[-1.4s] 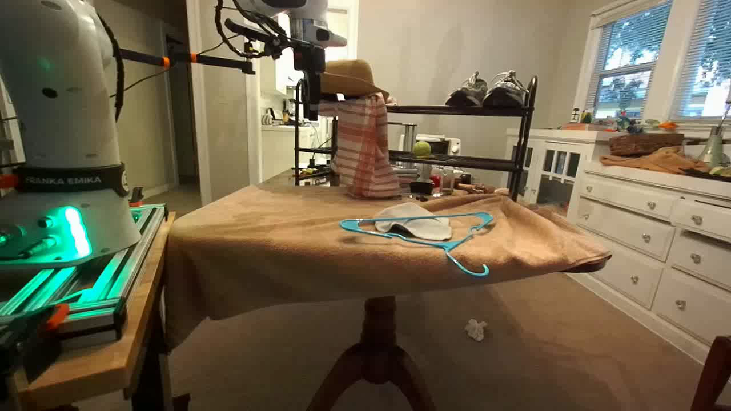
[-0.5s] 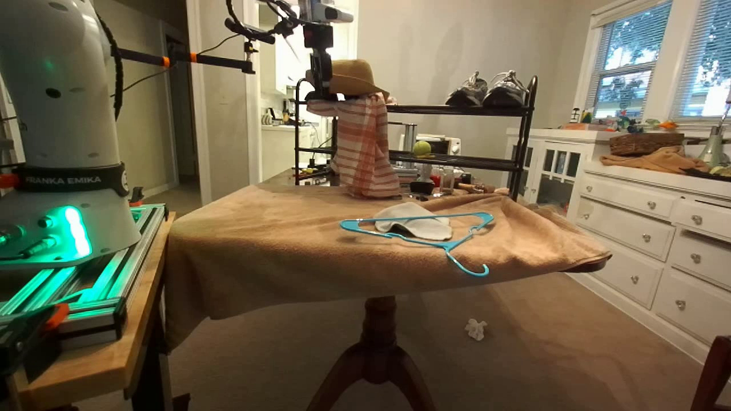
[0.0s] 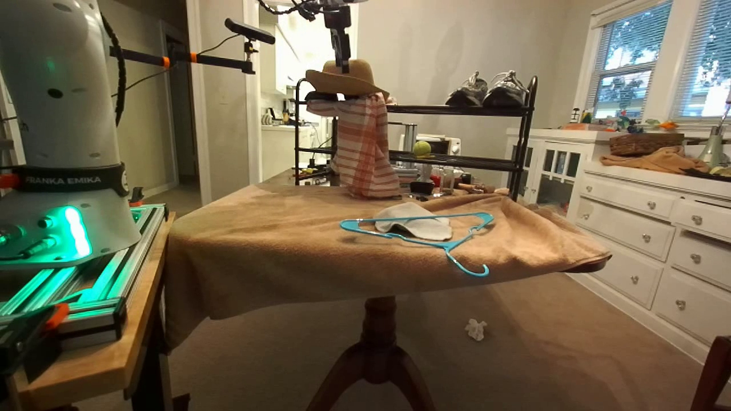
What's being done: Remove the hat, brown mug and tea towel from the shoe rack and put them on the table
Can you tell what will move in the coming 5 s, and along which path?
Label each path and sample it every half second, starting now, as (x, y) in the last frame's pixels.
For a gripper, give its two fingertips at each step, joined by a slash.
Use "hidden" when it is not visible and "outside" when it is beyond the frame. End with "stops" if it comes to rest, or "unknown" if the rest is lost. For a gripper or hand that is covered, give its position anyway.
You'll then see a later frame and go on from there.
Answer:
straw hat: (346, 79) (346, 79) (346, 79) (346, 79) (346, 79) (345, 75) (347, 65) (351, 47) (362, 33) (376, 40) (391, 59)
gripper: (346, 74)/(340, 68) (351, 73)/(346, 65) (358, 65)/(353, 57) (354, 65)/(350, 57) (351, 72)/(348, 67) (348, 69)/(348, 68) (347, 56)/(347, 55) (348, 31)/(348, 30) (358, 14)/(357, 12) (375, 17)/(375, 16) (389, 39)/(389, 37)

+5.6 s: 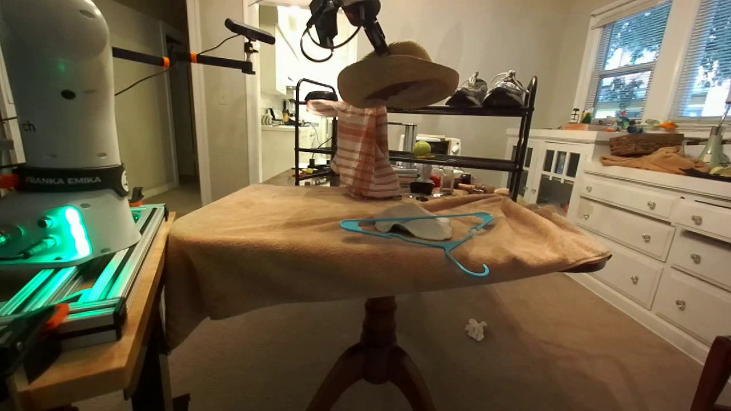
straw hat: (397, 76) (389, 114) (389, 113) (399, 136) (408, 159) (415, 178) (415, 190) (415, 198) stops
gripper: (387, 60)/(387, 59) (378, 99)/(378, 98) (378, 98)/(378, 96) (390, 109)/(390, 106) (399, 140)/(399, 138) (405, 167)/(405, 164) (410, 151)/(408, 136) (402, 112)/(397, 95) (382, 82)/(370, 69) (362, 36)/(340, 23) (337, 44)/(310, 30)

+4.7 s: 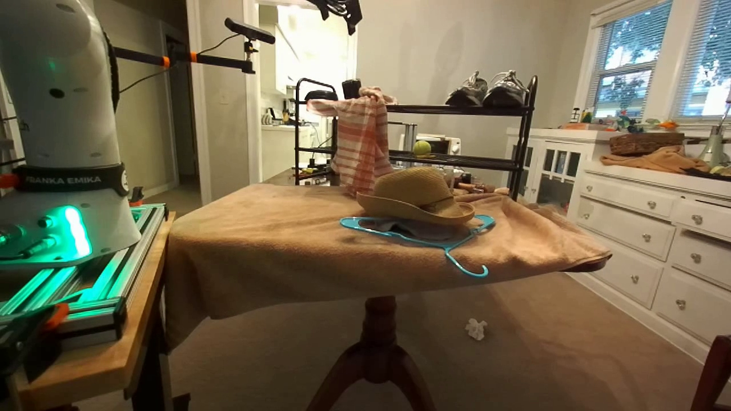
gripper: (351, 35)/(326, 22) (328, 52)/(299, 40) (316, 59)/(286, 54) (320, 54)/(291, 54) (322, 54)/(294, 55) (338, 59)/(313, 63) (350, 66)/(327, 71) (358, 72)/(336, 78) (361, 76)/(341, 82) (360, 79)/(344, 84) (358, 82)/(347, 86)

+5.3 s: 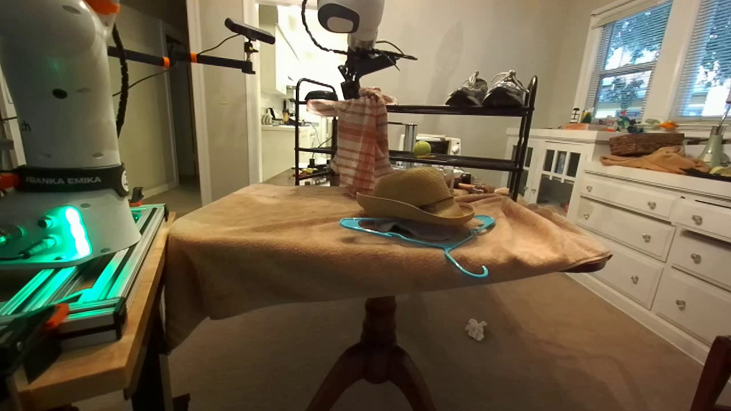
dark brown mug: (351, 90) (346, 76) (342, 62) (337, 50) (314, 67) (302, 105) (303, 137) (302, 147) (302, 162) (304, 174) (305, 181)
gripper: (355, 84)/(349, 86) (354, 84)/(350, 85) (355, 61)/(351, 62) (343, 41)/(339, 41) (321, 59)/(317, 58) (309, 99)/(304, 98) (309, 132)/(304, 132) (309, 137)/(304, 137) (308, 156)/(303, 155) (311, 168)/(306, 168) (311, 175)/(306, 175)

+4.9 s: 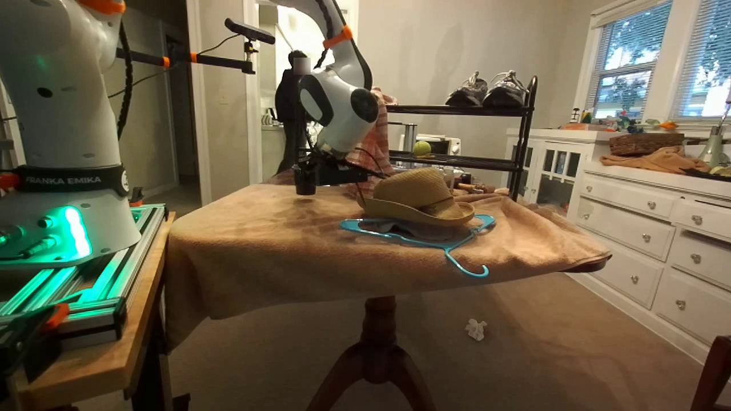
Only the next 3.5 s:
gripper: (312, 174)/(307, 174) (310, 178)/(305, 179) (312, 179)/(302, 180) (323, 173)/(299, 176) (335, 141)/(312, 149) (338, 103)/(324, 114) (345, 90)/(342, 101) (349, 78)/(354, 88)

